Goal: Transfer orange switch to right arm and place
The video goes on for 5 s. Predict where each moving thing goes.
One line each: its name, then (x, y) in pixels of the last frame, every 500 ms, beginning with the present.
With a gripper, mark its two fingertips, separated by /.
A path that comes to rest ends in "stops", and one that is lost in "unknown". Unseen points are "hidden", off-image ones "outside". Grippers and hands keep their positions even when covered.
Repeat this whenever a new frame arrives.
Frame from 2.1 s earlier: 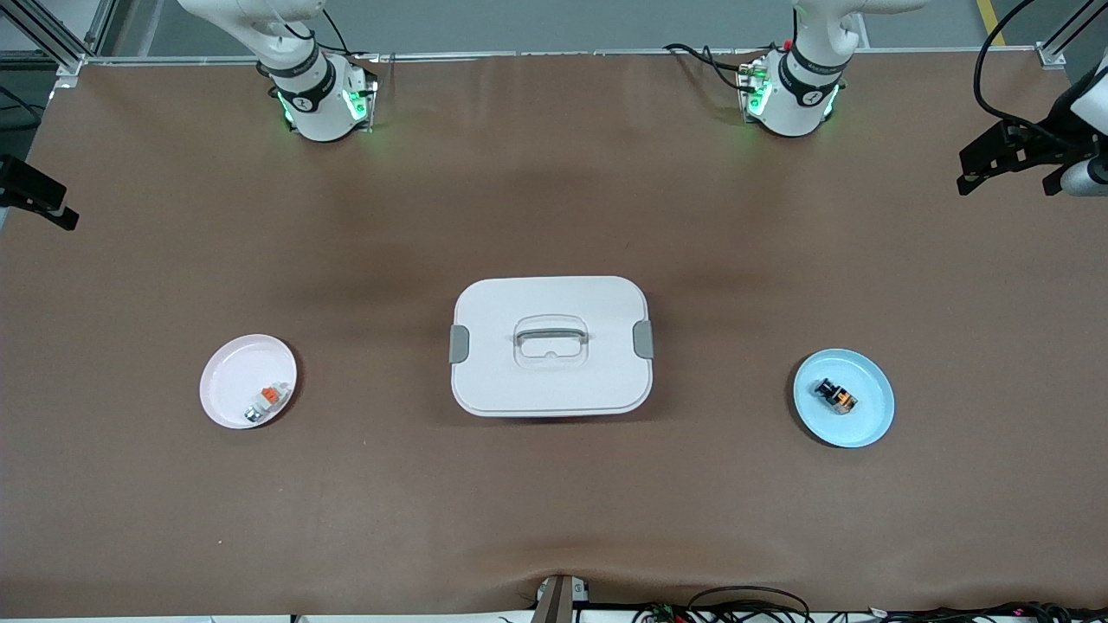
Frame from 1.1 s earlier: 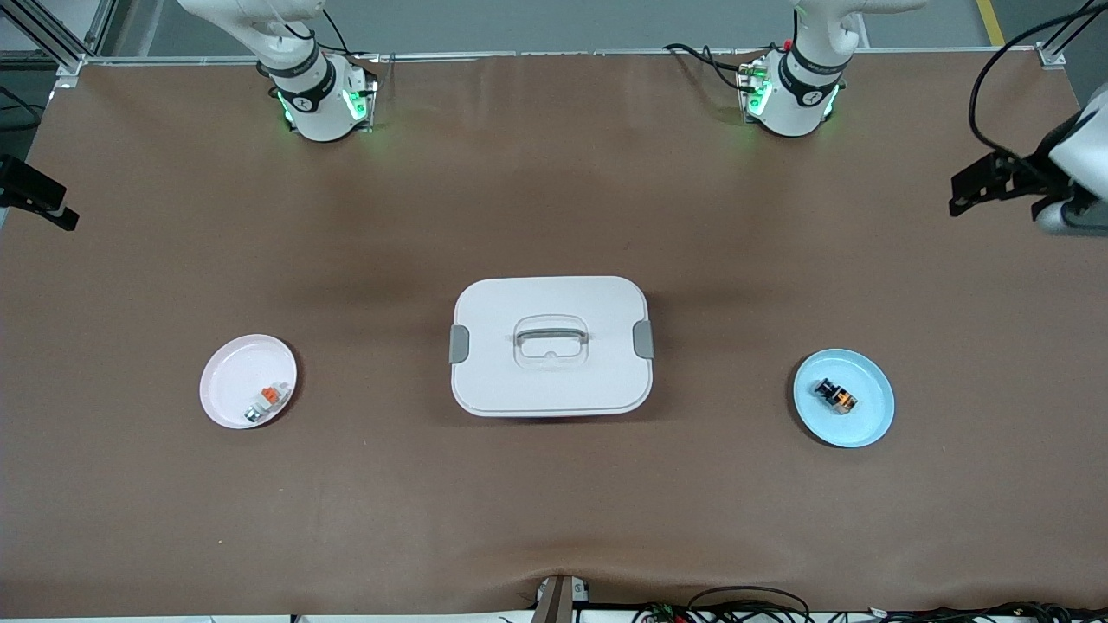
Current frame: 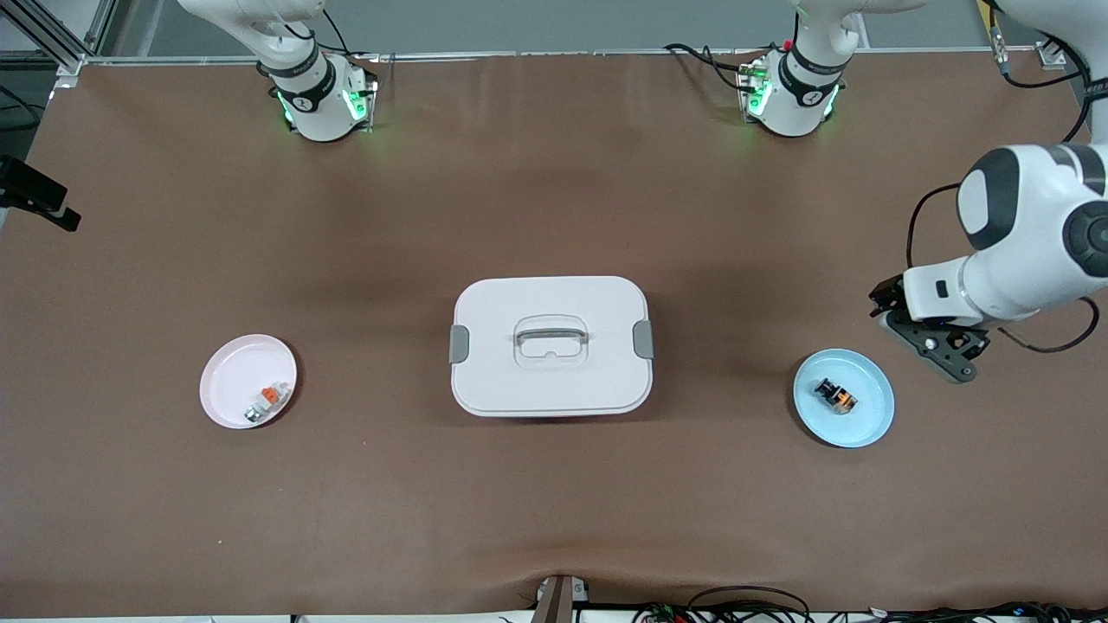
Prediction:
black and orange switch: (836, 396) (836, 396) (836, 396) (836, 396) (836, 396) (836, 396) (836, 396) (834, 396) (830, 397) (813, 399) (769, 396)
robot's left gripper: (876, 315)/(924, 352) (870, 335)/(908, 379) (857, 349)/(888, 393) (851, 358)/(890, 394) (838, 374)/(879, 403) (825, 379)/(867, 405) (819, 383)/(861, 409) (819, 388)/(850, 407) (817, 394)/(849, 416) (804, 382)/(837, 409) (749, 369)/(779, 400)

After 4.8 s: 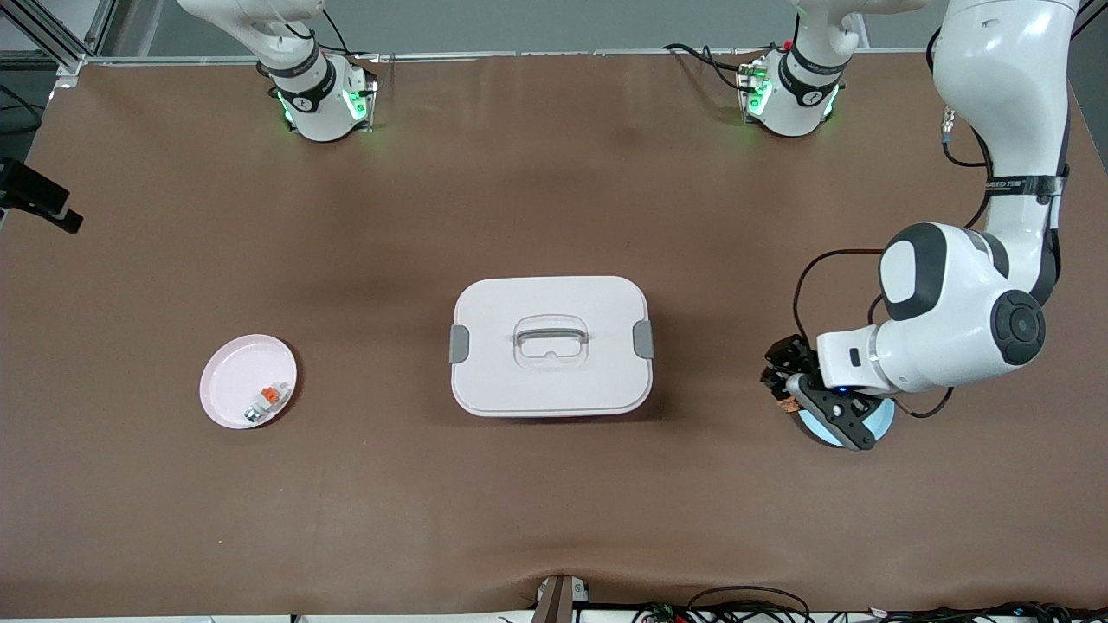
black and orange switch: (789, 401) (729, 385) (681, 366) (625, 328) (589, 314) (555, 301) (520, 288) (516, 284) (508, 287) stops
robot's left gripper: (766, 374)/(796, 404) (706, 355)/(734, 391) (660, 334)/(685, 376) (597, 300)/(632, 329) (553, 291)/(593, 290) (513, 309)/(541, 281) (501, 313)/(519, 276) (499, 315)/(515, 277) (492, 320)/(507, 282) stops
robot's right gripper: (3, 220)/(77, 226) outside/(65, 226) (6, 213)/(79, 206) (142, 210)/(188, 193) (259, 231)/(300, 220) (308, 251)/(344, 241) (370, 270)/(409, 264) (408, 284)/(445, 281) (451, 285)/(487, 282) (470, 284)/(507, 282) (473, 298)/(509, 298)

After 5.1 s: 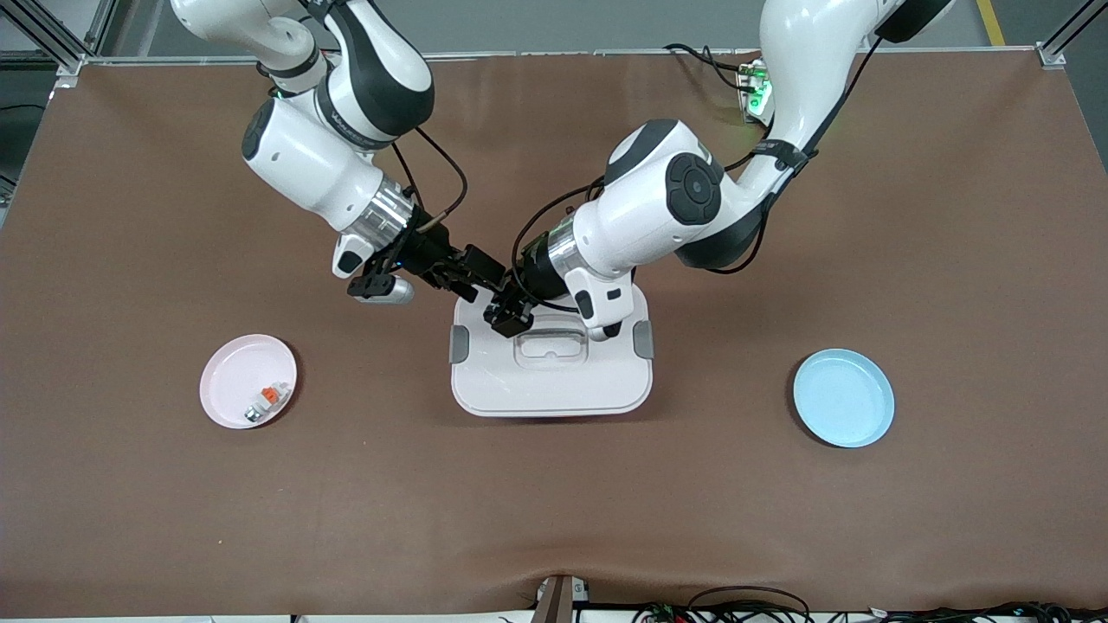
black and orange switch: (502, 287) (502, 287) (502, 287) (502, 287) (496, 294) (486, 308) (475, 321) (432, 321) (388, 321) (337, 320) (274, 320)
robot's left gripper: (488, 320)/(503, 282) (488, 320)/(503, 282) (488, 320)/(503, 282) (488, 320)/(503, 282) (487, 320)/(503, 281) (484, 323)/(504, 273) (544, 344)/(564, 291) (654, 356)/(693, 317) (811, 378)/(863, 353) (950, 332)/(1014, 316) (976, 251)/(1053, 238)
robot's right gripper: (477, 298)/(513, 298) (490, 296)/(526, 296) (500, 299)/(525, 299) (507, 300)/(524, 300) (507, 300)/(524, 300) (510, 298)/(526, 298) (481, 313)/(499, 309) (437, 328)/(454, 323) (384, 322)/(403, 314) (329, 318)/(348, 304) (267, 329)/(281, 309)

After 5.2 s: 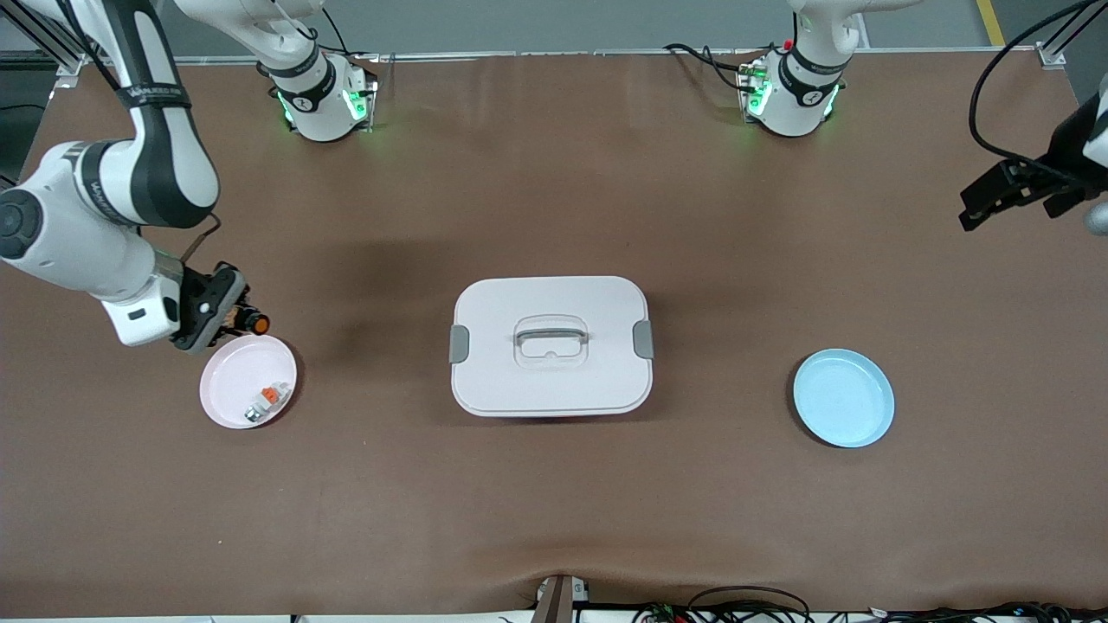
black and orange switch: (249, 320) (217, 337) (216, 360) (220, 368) (224, 371) (229, 369) stops
robot's left gripper: (967, 225)/(1044, 213) (969, 206)/(1046, 192) (966, 207)/(1043, 193) (956, 208)/(1033, 196) (956, 196)/(1035, 185) (953, 190)/(1031, 179) (952, 188)/(1031, 177) (953, 186)/(1032, 174) (952, 176)/(1031, 164) (953, 171)/(1033, 159) (934, 170)/(1014, 161)
robot's right gripper: (238, 332)/(252, 311) (203, 352)/(215, 331) (204, 374)/(214, 354) (208, 383)/(218, 363) (215, 387)/(225, 368) (216, 382)/(227, 363) (223, 380)/(233, 362) (223, 384)/(238, 359) (218, 386)/(243, 347) (183, 371)/(216, 330) (100, 356)/(144, 317)

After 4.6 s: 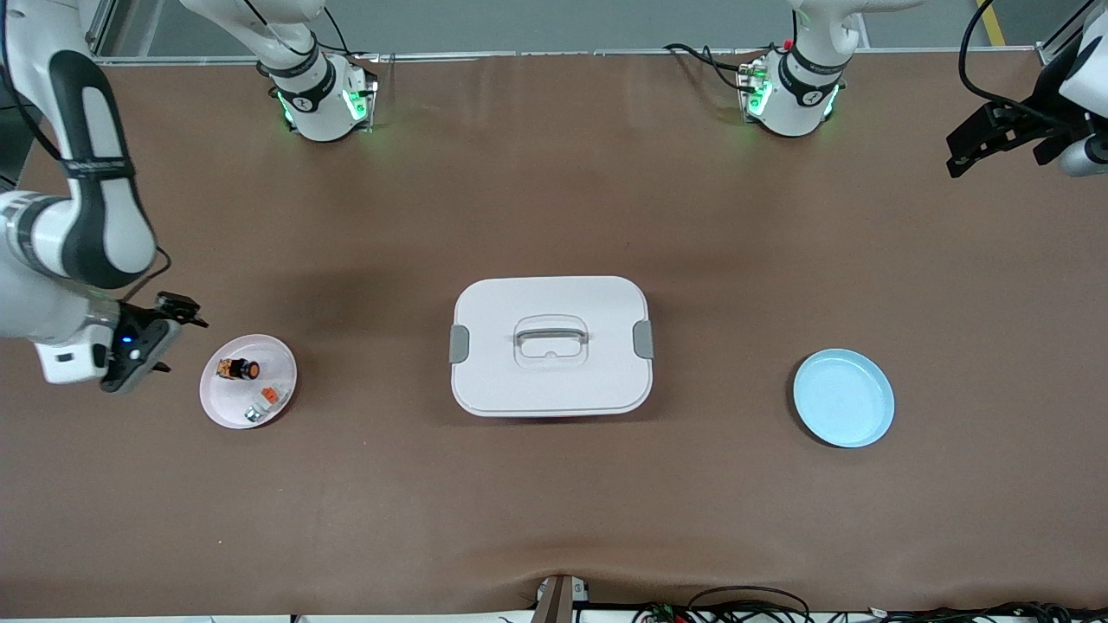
robot's left gripper: (953, 171)/(1032, 159) (927, 169)/(1007, 161) (928, 170)/(1007, 162) (924, 175)/(1002, 167) (924, 176)/(1002, 169) (923, 177)/(1002, 170) (923, 178)/(1001, 170) (924, 178)/(1002, 171) (924, 179)/(1002, 172) (925, 180)/(1005, 177) (939, 194)/(1019, 191)
robot's right gripper: (167, 366)/(202, 325) (83, 352)/(132, 316) (20, 313)/(83, 303) (17, 303)/(78, 306) outside/(62, 265) outside/(43, 201) (9, 189)/(79, 188) (14, 206)/(89, 205) (19, 243)/(94, 240) (45, 258)/(116, 256) (20, 238)/(96, 235)

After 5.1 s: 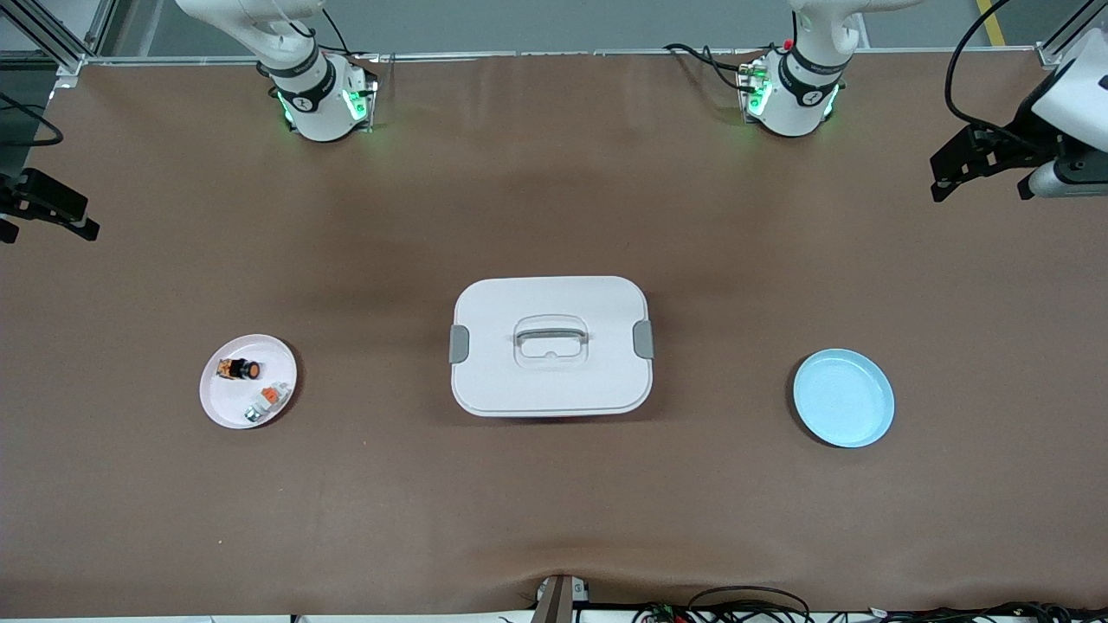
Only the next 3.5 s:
robot's right gripper: (18, 236)/(94, 234) (20, 237)/(95, 234) (22, 234)/(96, 232) (23, 227)/(95, 226) (22, 221)/(94, 219) (19, 210)/(92, 209) stops

